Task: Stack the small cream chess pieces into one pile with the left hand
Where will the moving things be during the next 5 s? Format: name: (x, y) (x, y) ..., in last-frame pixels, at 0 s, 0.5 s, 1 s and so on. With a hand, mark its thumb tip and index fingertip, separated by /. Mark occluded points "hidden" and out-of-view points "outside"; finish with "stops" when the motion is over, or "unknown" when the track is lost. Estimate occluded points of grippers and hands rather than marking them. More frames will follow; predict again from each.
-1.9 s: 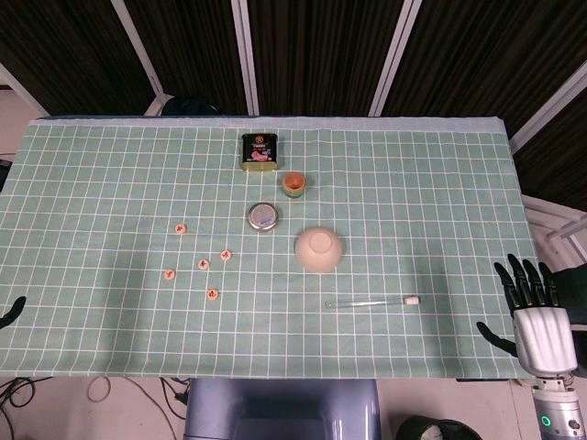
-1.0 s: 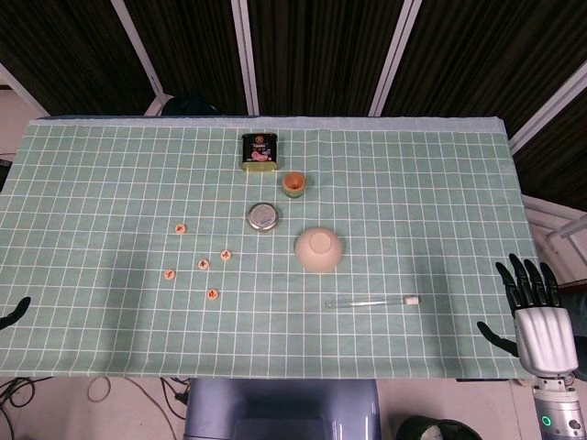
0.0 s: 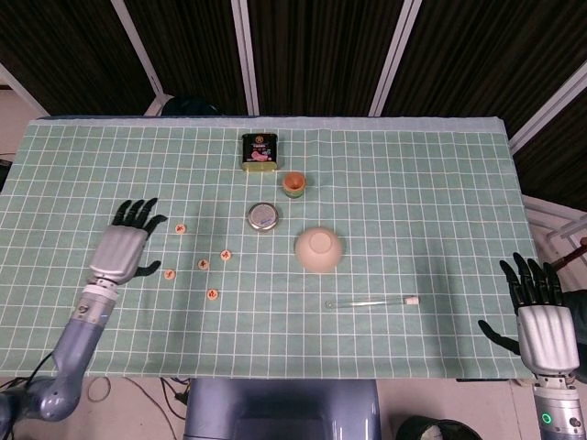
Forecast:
cream chess piece: (226, 255) (226, 255) (226, 255) (226, 255) (228, 256) (220, 254) (199, 258) (198, 261) (202, 262) stops
left robot hand: (159, 263)/(166, 218) (207, 265)/(215, 233) (221, 263)/(228, 239) (223, 263)/(230, 241) (224, 263)/(232, 243) (217, 261)/(224, 241) (196, 264)/(202, 242) (195, 267)/(203, 246) (200, 268)/(208, 248) stops

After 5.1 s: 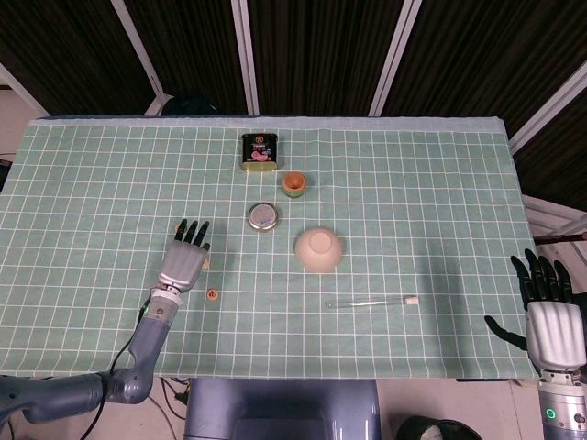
cream chess piece: (212, 294) (212, 294) (212, 294) (212, 294) (212, 294) (212, 294) (211, 292) (206, 282) (195, 263) (195, 258) (199, 260)
left robot hand: (200, 269)/(207, 247) (200, 269)/(207, 248) (211, 280)/(219, 255) (211, 299)/(222, 273) (210, 302)/(222, 277) (210, 301)/(222, 279) (209, 299)/(221, 277) (204, 289)/(214, 267) (193, 270)/(200, 248) (193, 265)/(199, 243) (197, 267)/(204, 245)

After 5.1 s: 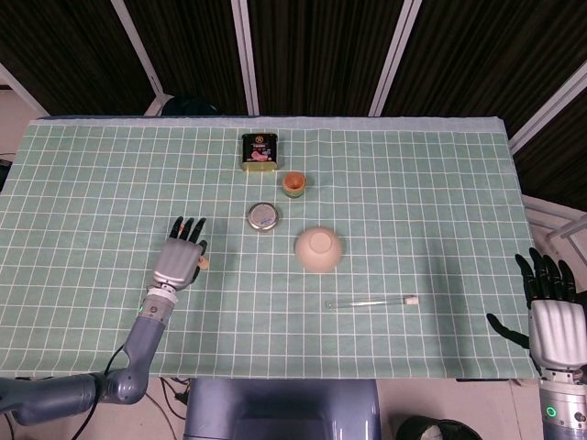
cream chess piece: hidden hidden (169, 274) (169, 274) (169, 274) (169, 274) (172, 264) (190, 257) (197, 258) stops
left robot hand: (197, 268)/(205, 246) (200, 269)/(207, 246) (171, 268)/(176, 245) (162, 281)/(168, 258) (167, 281)/(172, 259) (168, 281)/(173, 259) (172, 270)/(178, 247) (188, 263)/(194, 240) (195, 266)/(204, 243) (199, 267)/(207, 244) (187, 258)/(192, 234)

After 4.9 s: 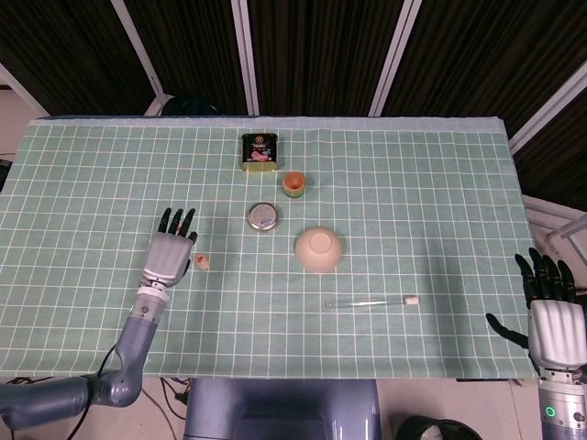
left robot hand: (189, 260)/(194, 236) (174, 246)/(179, 220) (172, 239)/(175, 212) (175, 236)/(178, 210) (178, 236)/(182, 213) (181, 236)/(186, 215) (180, 236)/(184, 215) (178, 235)/(182, 214) (186, 237)/(191, 214) (187, 251)/(194, 228) (194, 261)/(202, 239)

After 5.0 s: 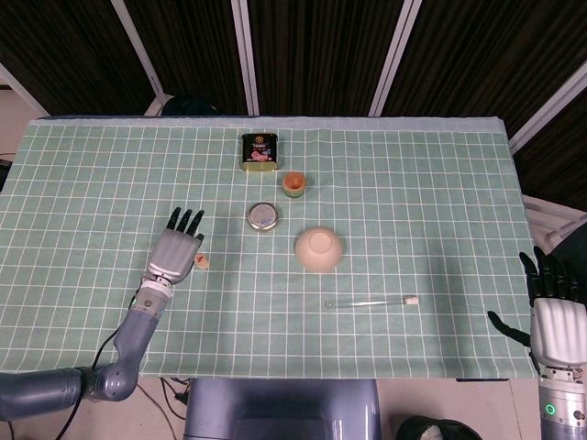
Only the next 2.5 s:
left robot hand: (194, 261)/(202, 238) (198, 263)/(207, 241) (199, 264)/(209, 242) (200, 264)/(210, 242) (201, 264)/(211, 239) (151, 246)/(159, 201)

